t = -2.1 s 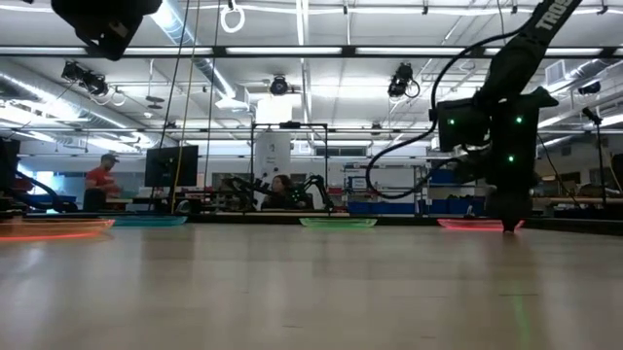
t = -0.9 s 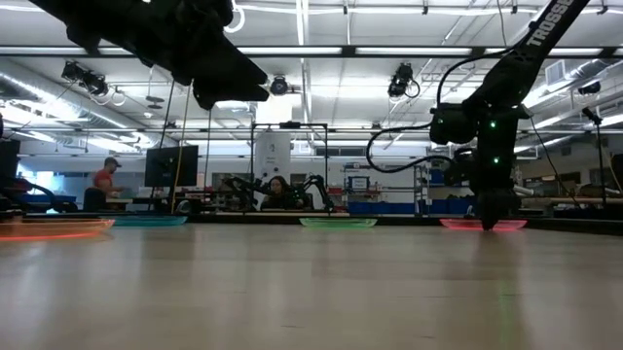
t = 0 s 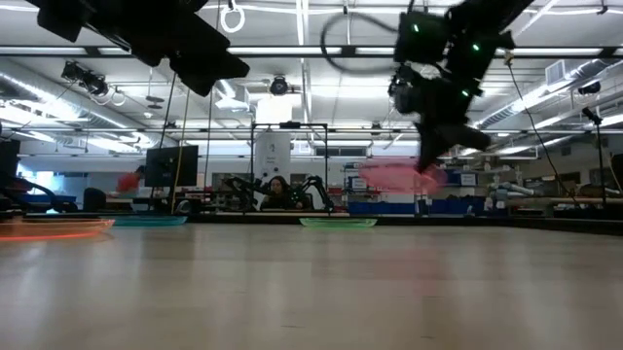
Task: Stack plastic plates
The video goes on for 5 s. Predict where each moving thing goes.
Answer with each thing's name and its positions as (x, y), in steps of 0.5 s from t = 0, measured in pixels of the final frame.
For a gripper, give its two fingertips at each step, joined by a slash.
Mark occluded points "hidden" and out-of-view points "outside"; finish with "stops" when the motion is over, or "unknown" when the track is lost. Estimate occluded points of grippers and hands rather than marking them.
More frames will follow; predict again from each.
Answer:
pink plastic plate: (402, 178) (353, 200) (328, 216) (335, 222) stops
blue plastic plate: (144, 222) (144, 222) (144, 222) (144, 222) (144, 222) (144, 222) (144, 222) (144, 222) (143, 222) (167, 212) (218, 194)
robot's left gripper: (242, 69)/(223, 45) (243, 79)/(231, 60) (186, 131)/(187, 123) (188, 136)/(193, 132) (154, 180)/(164, 183) (168, 196)/(179, 202) (170, 191)/(183, 196) (168, 215)/(180, 222) (174, 217)/(183, 223) (178, 223)/(178, 223) (253, 162)/(253, 162)
robot's right gripper: (422, 171)/(422, 171) (372, 198)/(371, 197) (345, 210)/(343, 208) (364, 203)/(355, 195) (375, 126)/(369, 119) (377, 61)/(370, 58) (378, 52)/(372, 50) (376, 49)/(369, 49) (375, 49)/(369, 49) (382, 53)/(375, 53) (388, 54)/(380, 56)

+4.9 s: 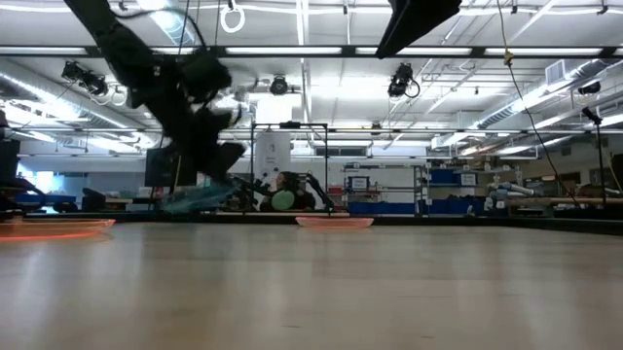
blue plastic plate: (200, 198) (291, 175) (343, 198) (332, 204) (336, 213) (335, 221) stops
orange plastic plate: (47, 229) (47, 229) (47, 229) (47, 229) (47, 229) (47, 229) (47, 229) (47, 229) (47, 229) (47, 229) (56, 221)
robot's left gripper: (229, 182)/(229, 182) (314, 161)/(314, 161) (352, 189)/(352, 189) (343, 196)/(343, 196) (348, 188)/(351, 190) (276, 147)/(278, 145) (140, 138)/(135, 139) (32, 178)/(31, 200) (25, 194)/(23, 214) (26, 221)/(20, 245) (10, 239)/(10, 240)
robot's right gripper: (386, 55)/(379, 56) (393, 49)/(383, 54) (403, 51)/(391, 58) (404, 50)/(392, 57) (406, 49)/(394, 57) (411, 51)/(399, 59) (406, 16)/(391, 29) (390, 7)/(380, 22) outside/(359, 3) outside/(362, 6) outside/(368, 6)

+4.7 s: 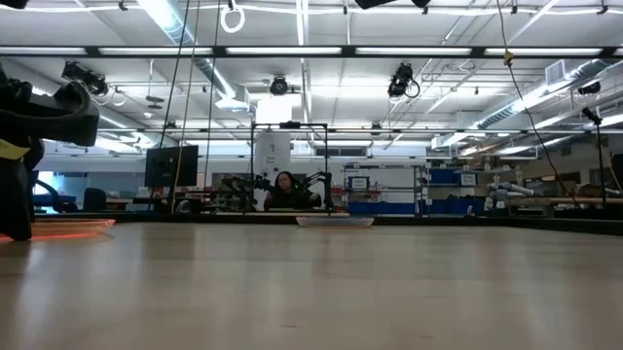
orange plastic plate: (47, 229) (63, 216) (195, 147) (285, 187) (348, 211) (340, 212) (333, 213) stops
robot's left gripper: (17, 229)/(13, 244) (24, 229)/(24, 229) (220, 136)/(220, 136) (315, 172)/(315, 172) (347, 214)/(347, 214) (335, 213)/(335, 214) (337, 212)/(337, 215) (293, 170)/(291, 178) (224, 125)/(226, 127) (218, 119)/(219, 117) (213, 123)/(213, 121)
robot's right gripper: outside/(363, 6) outside outside outside/(366, 13) (407, 31)/(400, 50) (405, 41)/(399, 57) (388, 46)/(386, 57) (402, 96)/(397, 97) (333, 149)/(334, 149) (317, 219)/(320, 218) (319, 221)/(325, 215)

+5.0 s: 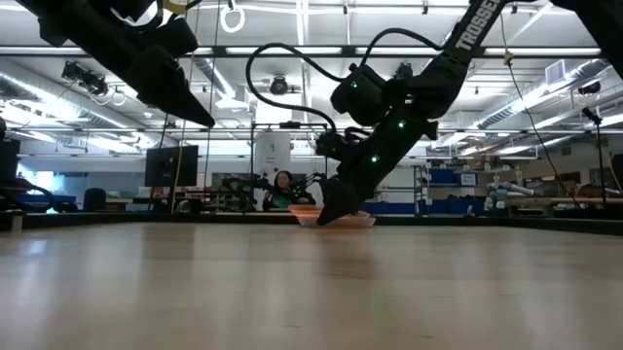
pink plastic plate: (337, 222) (337, 222) (337, 222) (338, 221) (353, 220) (342, 198) (332, 150) (356, 183) (380, 214) (378, 230) (379, 222)
green plastic plate: (337, 223) (337, 223) (337, 223) (338, 222) (353, 221) (342, 202) (331, 161) (353, 197) (380, 216) (378, 232) (379, 224)
blue plastic plate: (337, 221) (337, 221) (337, 221) (338, 220) (353, 219) (342, 196) (332, 147) (356, 180) (380, 213) (378, 229) (379, 221)
orange plastic plate: (330, 215) (336, 219) (337, 220) (338, 219) (353, 218) (342, 194) (332, 145) (356, 178) (380, 212) (378, 228) (379, 220)
robot's left gripper: (213, 123)/(213, 121) (200, 131)/(198, 128) (204, 123)/(203, 118) (202, 115)/(199, 106) (200, 94)/(193, 82) (176, 108)/(169, 99) (178, 101)/(172, 92) (187, 85)/(182, 72) (190, 80)/(184, 67) (188, 79)/(182, 65) (185, 75)/(177, 61)
robot's right gripper: (319, 221)/(325, 215) (331, 211)/(334, 203) (344, 222)/(346, 216) (352, 228)/(352, 222) (356, 226)/(356, 225) (340, 201)/(340, 201) (337, 134)/(337, 133) (364, 156)/(364, 156) (403, 246)/(397, 242) (404, 238)/(396, 232) (402, 227)/(399, 223)

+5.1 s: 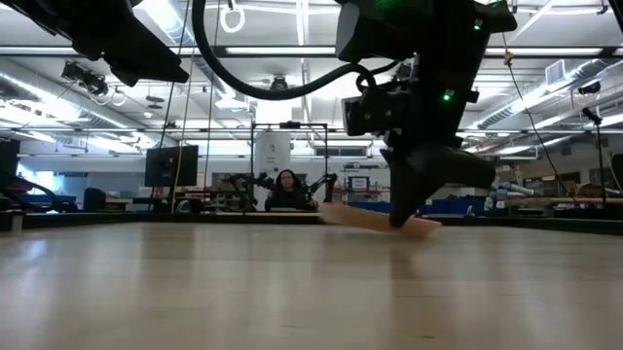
pink plastic plate: (380, 221) (382, 205) (408, 128) (402, 188) (398, 226) (396, 230) (396, 230) (396, 230) (404, 217) (414, 199) (424, 182)
green plastic plate: (380, 223) (381, 220) (407, 183) (402, 210) (398, 229) (396, 232) (396, 232) (396, 232) (404, 218) (414, 201) (424, 184)
blue plastic plate: (380, 220) (382, 204) (408, 126) (402, 187) (398, 225) (396, 229) (396, 229) (396, 229) (404, 216) (414, 198) (424, 181)
orange plastic plate: (380, 219) (382, 203) (408, 125) (402, 186) (398, 224) (396, 228) (396, 228) (396, 228) (404, 215) (414, 197) (424, 180)
robot's left gripper: (185, 75)/(177, 61) (185, 75)/(177, 61) (189, 66)/(182, 51) (181, 60)/(171, 43) (182, 60)/(172, 43) (182, 60)/(173, 43) (182, 60)/(172, 42) (180, 57)/(169, 41) (184, 47)/(173, 29) (192, 21)/(180, 0) (191, 15)/outside
robot's right gripper: (397, 222)/(396, 221) (405, 206)/(405, 205) (435, 118)/(435, 118) (423, 189)/(423, 189) (433, 229)/(427, 224) (430, 219)/(423, 213) (439, 220)/(423, 204) (420, 239)/(406, 220) (423, 242)/(415, 228) (433, 241)/(432, 239) (448, 177)/(447, 176)

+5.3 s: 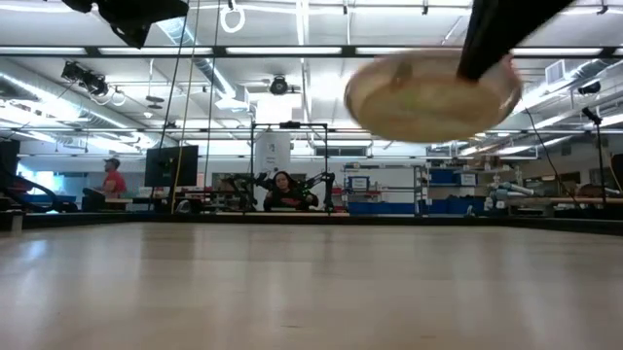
pink plastic plate: (433, 95) (514, 12) hidden hidden hidden hidden hidden hidden hidden hidden hidden
green plastic plate: (433, 97) (514, 14) hidden hidden hidden hidden hidden hidden hidden hidden hidden
blue plastic plate: (433, 94) (514, 11) hidden hidden hidden hidden hidden hidden hidden hidden hidden
orange plastic plate: (433, 93) (514, 10) hidden hidden hidden hidden hidden hidden hidden hidden hidden
robot's left gripper: (182, 6)/outside outside outside outside outside (178, 18)/outside outside (162, 54)/(141, 32) (199, 89)/(194, 77) (207, 92)/(206, 84) (186, 79)/(177, 67)
robot's right gripper: (461, 85)/(460, 85) outside outside outside outside outside outside (427, 160)/(410, 166) (317, 168)/(312, 168) (368, 150)/(367, 150) (415, 108)/(415, 108)

